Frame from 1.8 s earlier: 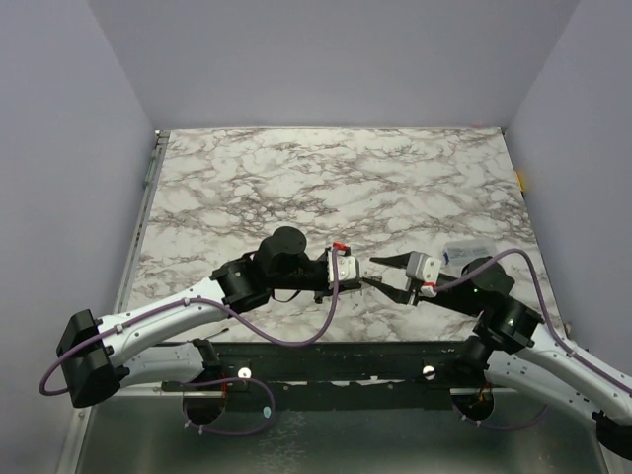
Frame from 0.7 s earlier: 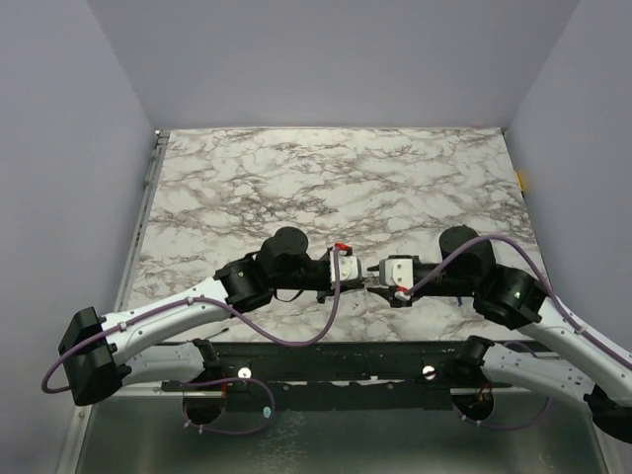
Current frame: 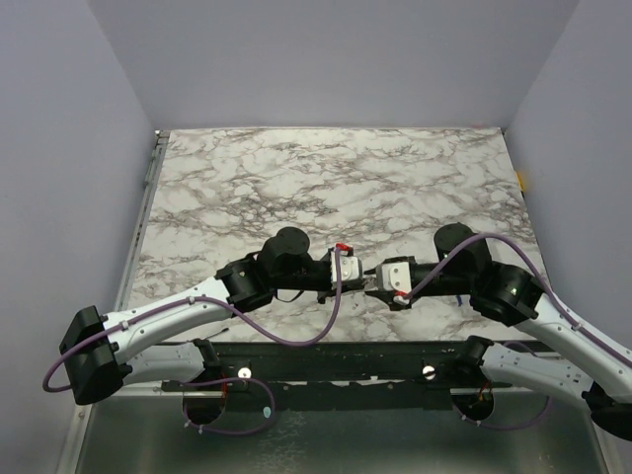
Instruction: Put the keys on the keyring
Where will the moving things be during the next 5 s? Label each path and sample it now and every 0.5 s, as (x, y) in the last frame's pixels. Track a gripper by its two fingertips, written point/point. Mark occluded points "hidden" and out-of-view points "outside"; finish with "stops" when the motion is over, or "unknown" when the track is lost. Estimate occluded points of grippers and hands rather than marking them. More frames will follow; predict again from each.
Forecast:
large flat metal keyring: (353, 283) (354, 284) (354, 288) (354, 287) (347, 282) (329, 273) (328, 272) (336, 267) (338, 274) stops
yellow-headed key: hidden hidden hidden (366, 282) (357, 277) (342, 265) (344, 264) (345, 260) (349, 267) (350, 271) (351, 273)
robot's left gripper: (365, 284)/(365, 285) (365, 286)/(365, 287) (367, 288)/(367, 289) (370, 284)/(370, 285) (363, 277)/(363, 279) (349, 267)/(349, 268) (351, 265)/(351, 266) (352, 261)/(353, 262) (356, 268)/(356, 269) (358, 275)/(358, 276) (358, 276)/(358, 277)
robot's right gripper: (366, 293)/(364, 274) (364, 287)/(363, 280) (367, 284)/(367, 283) (372, 280)/(372, 279) (367, 269)/(367, 269) (346, 256)/(346, 256) (351, 263)/(354, 253) (357, 272)/(367, 242) (359, 275)/(370, 243) (357, 276)/(363, 253) (356, 279)/(358, 264)

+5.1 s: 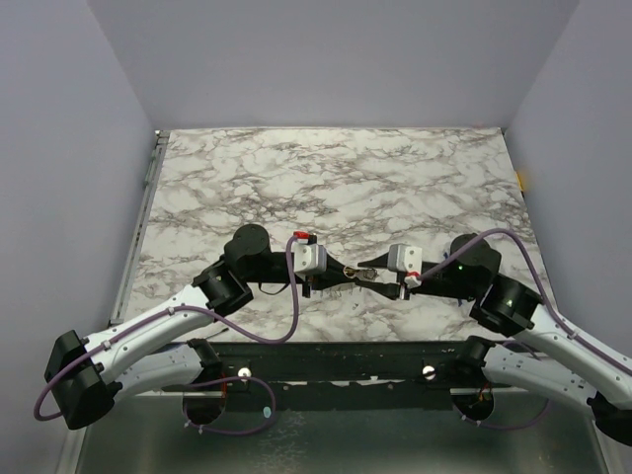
large flat metal keyring: (341, 277) (342, 279) (343, 278) (347, 268) (361, 248) (366, 243) (358, 252) (354, 258) (354, 260) (356, 264) (356, 269)
yellow-headed key: (351, 273) (351, 275) (352, 276) (358, 273) (358, 256) (364, 255) (361, 262) (360, 267) (362, 268) (357, 269) (355, 265)
robot's left gripper: (358, 276)/(358, 277) (358, 279)/(358, 280) (358, 280)/(358, 281) (353, 251)/(355, 288) (332, 239)/(348, 268) (343, 264)/(356, 290) (355, 258)/(365, 280) (367, 265)/(374, 282) (370, 270)/(371, 271) (366, 275)/(366, 276) (363, 269)/(363, 270)
robot's right gripper: (356, 279)/(358, 264) (361, 286)/(364, 263) (358, 281)/(358, 281) (365, 267)/(365, 265) (380, 250)/(381, 249) (378, 251)/(378, 250) (373, 261)/(373, 260) (370, 264)/(371, 263) (371, 265)/(371, 264) (374, 266)/(375, 265) (370, 269)/(371, 268)

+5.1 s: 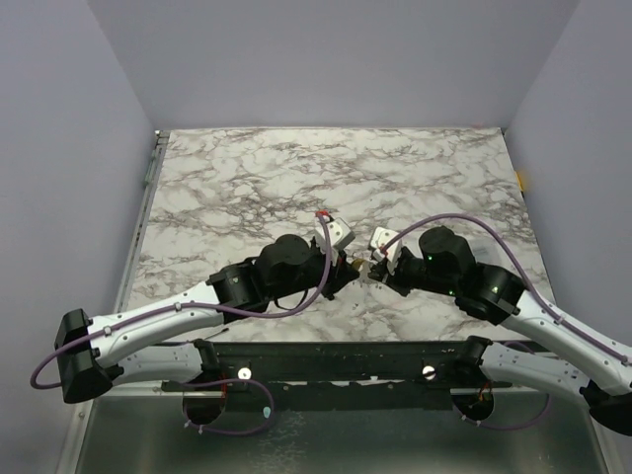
large flat metal keyring: (355, 270) (349, 278) (344, 284) (338, 278) (329, 265) (336, 258) (358, 258) (351, 280) (347, 282) (354, 286) (354, 286)
yellow-headed key: (355, 264) hidden hidden hidden hidden hidden hidden hidden hidden (312, 279) (312, 279)
robot's left gripper: (358, 271)/(359, 271) (336, 276)/(336, 277) (330, 274)/(330, 275) (323, 263)/(323, 264) (319, 248)/(320, 249) (342, 241)/(343, 242) (360, 239)/(361, 240) (315, 277)/(316, 278) (302, 273)/(309, 275) (256, 234)/(289, 242) (245, 238)/(276, 249)
robot's right gripper: (370, 272)/(370, 271) (371, 285)/(371, 284) (366, 286)/(366, 285) (366, 298)/(369, 279) (372, 283)/(381, 263) (386, 265)/(403, 247) (402, 249)/(425, 234) (399, 249)/(422, 235) (399, 249)/(422, 235) (389, 256)/(410, 241) (345, 282)/(357, 273)

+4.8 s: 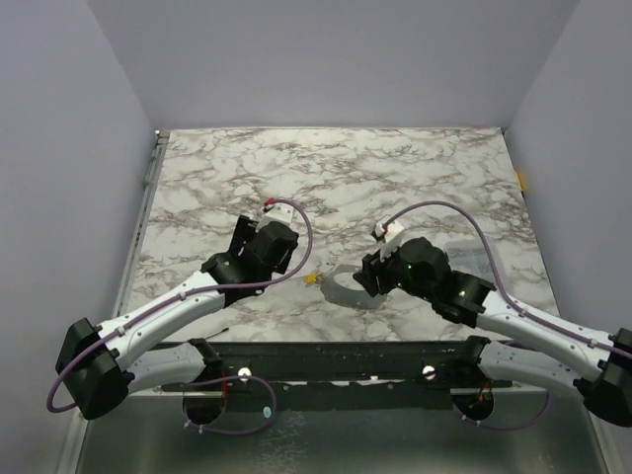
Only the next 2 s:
robot's left gripper: (245, 240)/(276, 250) (243, 235)/(274, 244) (244, 235)/(276, 243) (229, 231)/(266, 236) (199, 228)/(239, 224)
robot's right gripper: (354, 274)/(367, 264) (332, 286)/(344, 279) (327, 293)/(347, 277) (343, 257)/(375, 247) (402, 224)/(442, 226)

